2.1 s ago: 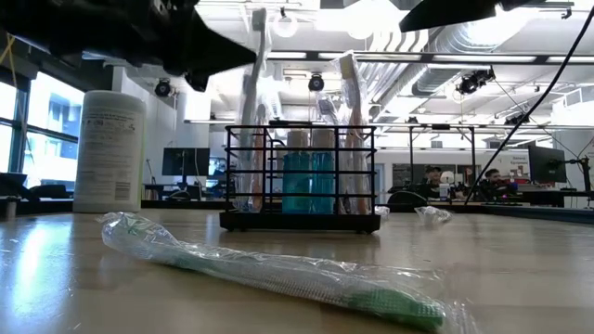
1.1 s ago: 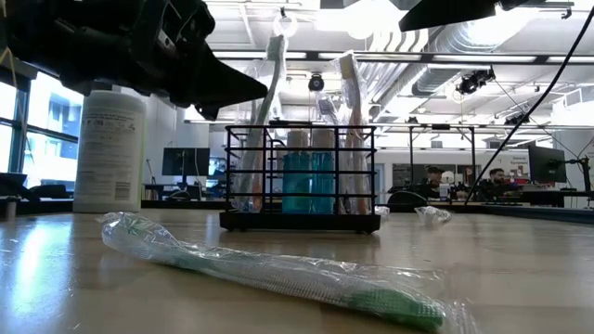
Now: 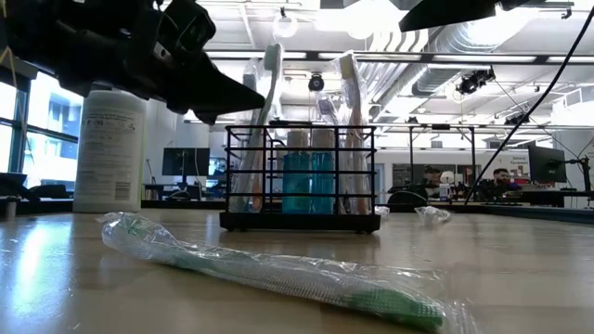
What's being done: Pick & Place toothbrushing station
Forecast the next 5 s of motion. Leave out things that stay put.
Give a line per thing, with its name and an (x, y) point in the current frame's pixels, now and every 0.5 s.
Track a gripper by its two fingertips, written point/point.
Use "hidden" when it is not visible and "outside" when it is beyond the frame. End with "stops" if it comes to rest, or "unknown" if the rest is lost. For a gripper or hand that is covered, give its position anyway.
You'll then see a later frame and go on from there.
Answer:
wrapped green and white toothbrush: (277, 273) (277, 273) (277, 273) (277, 273) (277, 273) (277, 273) (274, 271) (273, 271) (278, 239) (309, 173) (356, 94)
robot's left gripper: (263, 101)/(262, 101) (266, 104)/(262, 95) (265, 92)/(260, 82) (236, 72)/(224, 56) (146, 51)/(101, 27) (152, 161)/(103, 150) (135, 219)/(85, 214) (132, 247)/(78, 247) (110, 247)/(98, 246) (98, 241)/(97, 240) (130, 72)/(129, 72)
robot's right gripper: (399, 28)/(405, 26) (399, 28)/(405, 27) (399, 28)/(405, 27) (400, 30)/(405, 28) (400, 29)/(404, 28) (399, 28)/(404, 27) (401, 30)/(403, 31) (400, 27)/(401, 28) (395, 34)/(396, 35) (394, 37)/(394, 38) (419, 29)/(401, 44)

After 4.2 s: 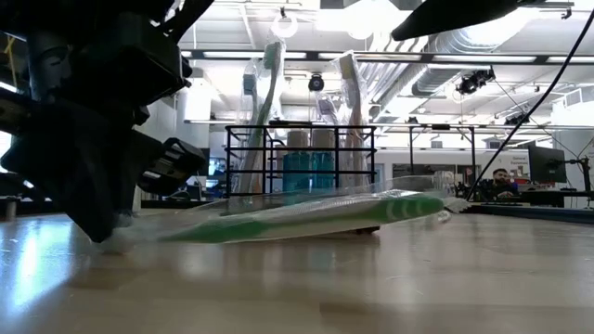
wrapped green and white toothbrush: (280, 220) (328, 141) (375, 63) (415, 1) (425, 3) (435, 6) (439, 11) (419, 26) (398, 40) (408, 31) (426, 16)
robot's left gripper: (103, 248)/(99, 248) (98, 214)/(97, 214) outside outside outside outside outside outside outside outside outside
robot's right gripper: (393, 37)/(394, 38) (394, 38)/(394, 39) outside/(412, 26) outside outside outside/(327, 15) outside/(336, 6) (339, 19)/(338, 22) (337, 26)/(336, 28) outside outside

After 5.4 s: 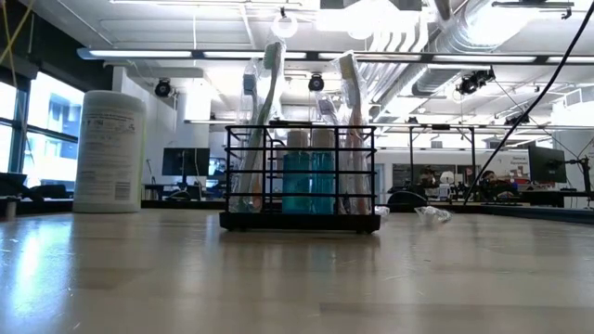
wrapped green and white toothbrush: (440, 4) (434, 4) (428, 4) (423, 5) (420, 6) (420, 6) (420, 6) (420, 6) (418, 6) (415, 7) (412, 7)

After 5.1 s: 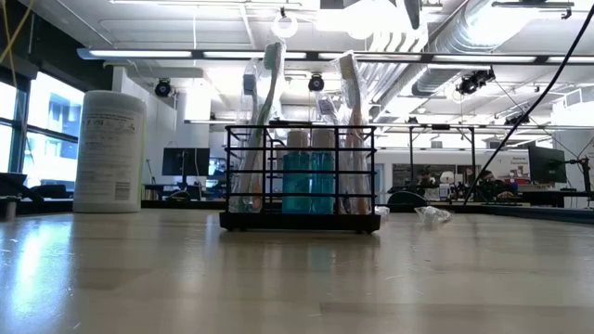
wrapped green and white toothbrush: (411, 7) (395, 9) (379, 11) (330, 12) (260, 14) (238, 36) (248, 71) (258, 106) (259, 117) (258, 121) (257, 122)
robot's left gripper: outside outside outside outside outside outside (267, 30)/(268, 30) (274, 76)/(275, 75) (269, 98)/(269, 97) stops

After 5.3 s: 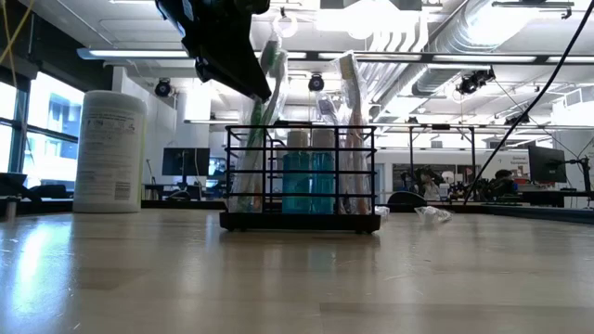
wrapped green and white toothbrush: (256, 122) (252, 122) (248, 121) (244, 121) stops
wrapped pale blue toothbrush: (432, 215) (432, 215) (432, 215) (432, 215) (432, 215) (432, 215) (432, 215) (432, 215) (432, 215) (454, 216) (481, 177)
robot's left gripper: (267, 100)/(269, 96) (268, 86)/(274, 74) (266, 60)/(270, 45) (270, 20)/outside (220, 20)/(221, 13) (160, 31)/(153, 25) (174, 52)/(166, 44) (183, 73)/(173, 66) (186, 69)/(176, 63) (189, 65)/(180, 58) (192, 64)/(183, 56)
robot's right gripper: outside outside outside outside (485, 94)/(461, 95) (457, 139)/(435, 132) (461, 126)/(433, 142) (437, 180)/(421, 169) (439, 232)/(421, 219) (441, 233)/(440, 232) (452, 194)/(451, 193)

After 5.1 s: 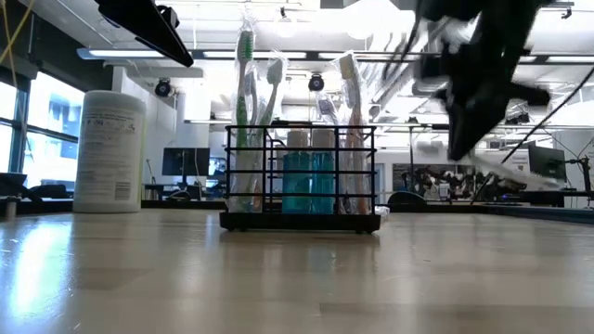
wrapped pale blue toothbrush: (486, 164) (481, 73) (443, 22) (403, 10) (382, 22) (367, 42) (352, 63) (346, 93) (345, 113) (346, 123) (347, 125)
robot's left gripper: (192, 64)/(183, 55) (200, 55)/(192, 45) (206, 48)/(199, 36) stops
robot's right gripper: (455, 171)/(454, 170) (454, 47)/(453, 48) outside outside outside outside (346, 3)/(346, 4) (333, 47)/(332, 48) (332, 73)/(331, 74) (332, 87)/(332, 88) (333, 82)/(333, 89)

